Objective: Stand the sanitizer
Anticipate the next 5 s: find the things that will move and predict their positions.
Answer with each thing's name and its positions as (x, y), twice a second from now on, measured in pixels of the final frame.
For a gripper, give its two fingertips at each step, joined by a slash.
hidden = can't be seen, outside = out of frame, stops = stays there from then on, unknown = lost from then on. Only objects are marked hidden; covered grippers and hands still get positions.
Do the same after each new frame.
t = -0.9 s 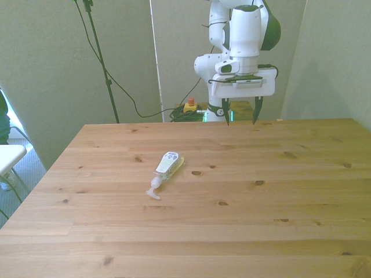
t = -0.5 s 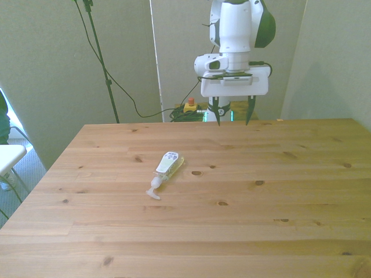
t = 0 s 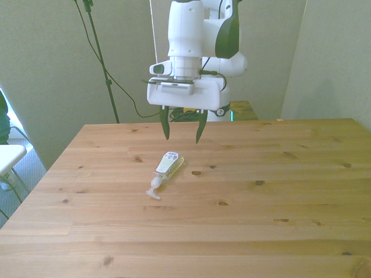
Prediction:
clear sanitizer pump bottle: (166, 172) (166, 172) (166, 172) (165, 172) (164, 172) (163, 173) (169, 173) (185, 172) (196, 179) (200, 190) (204, 202)
robot gripper: (168, 139)/(197, 143) (151, 166)/(178, 173) (141, 184)/(168, 193) (137, 188)/(161, 198) (140, 190)/(156, 197) (144, 192)/(152, 196) (149, 185)/(154, 188) (165, 171)/(170, 174) (178, 168)/(184, 170) (185, 173)/(192, 176) (192, 178)/(200, 181)

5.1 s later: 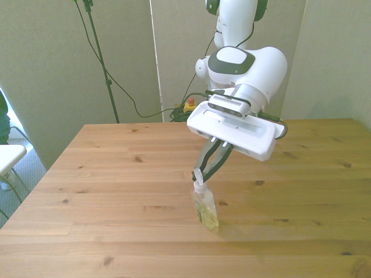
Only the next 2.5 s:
robot gripper: (193, 179)/(201, 182) (186, 175)/(199, 180) (181, 167)/(205, 178) (185, 158)/(215, 170) (194, 145)/(224, 153) (204, 133)/(233, 136)

